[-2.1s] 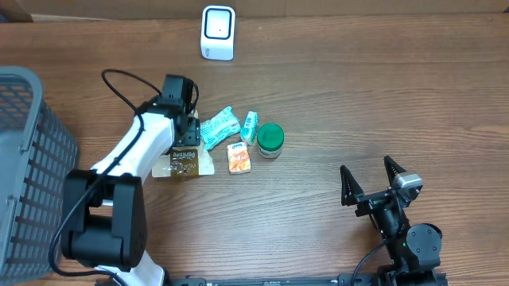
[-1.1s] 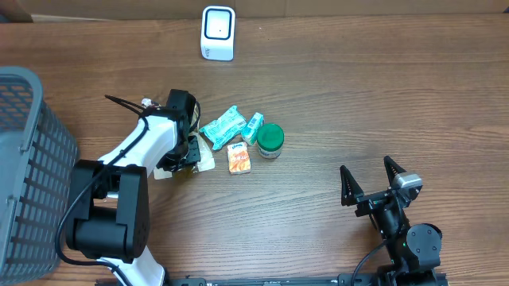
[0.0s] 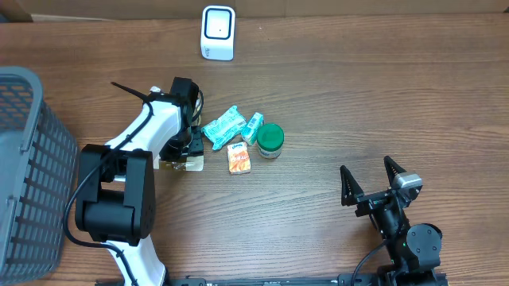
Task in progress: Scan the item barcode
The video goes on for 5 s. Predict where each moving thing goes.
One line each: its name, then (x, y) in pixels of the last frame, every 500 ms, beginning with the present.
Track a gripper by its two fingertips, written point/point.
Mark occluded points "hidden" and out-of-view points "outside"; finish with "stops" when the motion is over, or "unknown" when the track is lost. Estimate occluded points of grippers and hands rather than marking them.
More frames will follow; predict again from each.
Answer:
robot's left gripper: (174, 157)/(193, 154) (169, 133)/(192, 129) (171, 119)/(191, 118) (172, 131)/(196, 130) (166, 131)/(195, 130) (146, 101)/(191, 96) (109, 107)/(151, 91) stops
robot's right gripper: (345, 167)/(384, 157) (345, 167)/(384, 157) (345, 167)/(384, 157) (345, 167)/(384, 157) (345, 167)/(384, 157) (345, 167)/(384, 157) (332, 174)/(368, 156) (320, 114)/(356, 106) (270, 119)/(296, 113) (258, 132)/(292, 125) (253, 134)/(281, 127)

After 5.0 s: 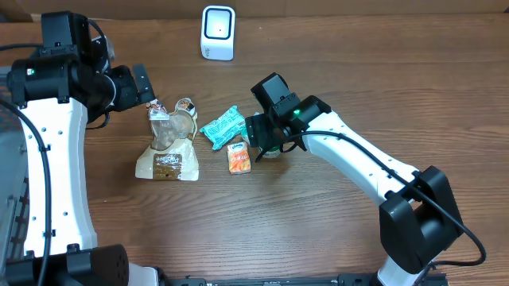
green-lidded jar: (270, 141) (270, 141) hidden hidden (277, 146) (277, 146) (271, 146) (265, 145) (248, 90) (231, 35) (223, 12)
robot's right gripper: (252, 134)/(281, 127) (262, 143)/(282, 137) (271, 153)/(281, 135) (271, 158)/(277, 126) (264, 134)/(296, 117) (265, 144)/(294, 134) (269, 148)/(290, 141) (258, 144)/(276, 138) (281, 102)/(286, 101) (234, 60)/(254, 53) (221, 19)/(236, 5)

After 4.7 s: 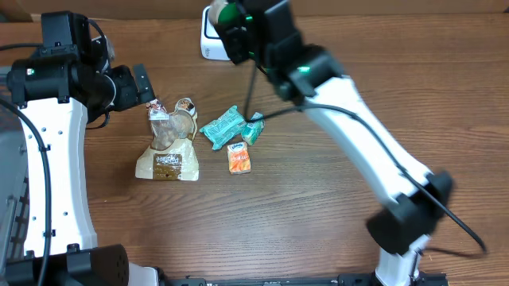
green-lidded jar: (224, 13) (222, 11) (220, 9) (231, 4) (266, 73) (332, 126) (348, 134) stops
robot's right gripper: (222, 25)/(245, 14) (222, 26)/(231, 9) (221, 25)/(228, 8) (227, 25)/(242, 10) (262, 75)/(285, 69) (326, 122)/(347, 123) (339, 130)/(360, 132) (322, 95)/(359, 102) (251, 117)/(274, 127) (247, 130)/(262, 138) (256, 137)/(258, 137)

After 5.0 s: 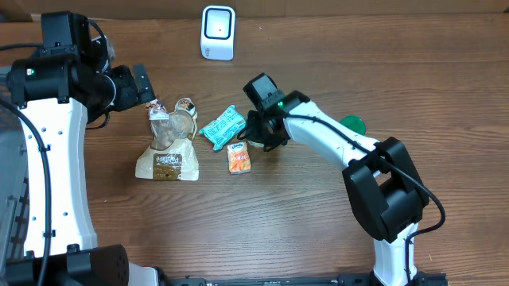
small teal tissue pack: (257, 133) (265, 137) (262, 138) (262, 144) (258, 110) (256, 86) (249, 78) (216, 8) (221, 11) (222, 16) (232, 15)
robot's right gripper: (256, 137)/(258, 137) (262, 136)/(281, 133) (265, 141)/(275, 141) (267, 150)/(268, 150) (263, 102)/(263, 102) (261, 97)/(261, 97) (263, 83)/(263, 83) (230, 10)/(230, 10) (228, 23)/(228, 22) (227, 20)/(227, 20) (251, 29)/(251, 29)

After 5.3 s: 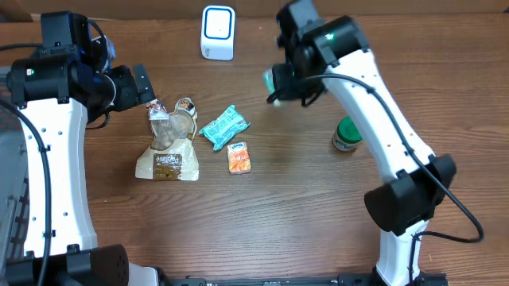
small teal tissue pack: (273, 84) (325, 134) (344, 133) (344, 131) (344, 131) (344, 131) (344, 131) (344, 131) hidden hidden (344, 131)
small orange tissue pack: (239, 158) (239, 158) (239, 158) (238, 158) (237, 156) (239, 147) (250, 108) (251, 88) hidden hidden (220, 11)
green-lidded jar: (349, 133) (349, 133) (379, 138) stops
robot's right gripper: (287, 96)/(287, 96) (330, 137)/(330, 137) (326, 131)/(356, 133) (259, 146)/(272, 147) (244, 166)/(252, 167) (244, 148)/(244, 148) (262, 111)/(262, 111) (259, 105)/(259, 105) (247, 98)/(247, 98) outside (233, 19)/(233, 19)

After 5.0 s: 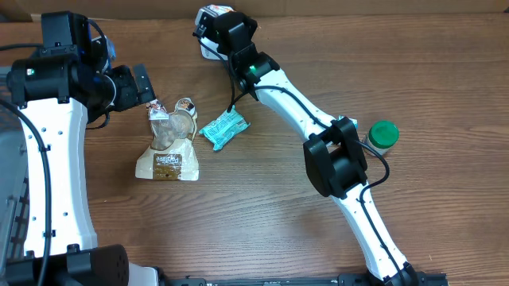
teal wipes packet: (224, 127) (224, 127) (224, 127) (224, 127) (223, 127) (220, 126) (217, 125) (216, 126) (217, 128) (215, 127) (210, 125)
small orange tissue pack: (220, 11) (216, 17) hidden (293, 87) (318, 126) (320, 126) stops
robot's right gripper: (233, 19)/(233, 19) (235, 26)/(235, 26) (246, 23)/(246, 23) (297, 102)/(297, 102) (319, 125)/(332, 130) (226, 106)/(242, 108) (186, 132)/(204, 132) (229, 151)/(249, 151) (232, 114)/(252, 121) (216, 128)/(235, 136) (225, 127)/(226, 127)

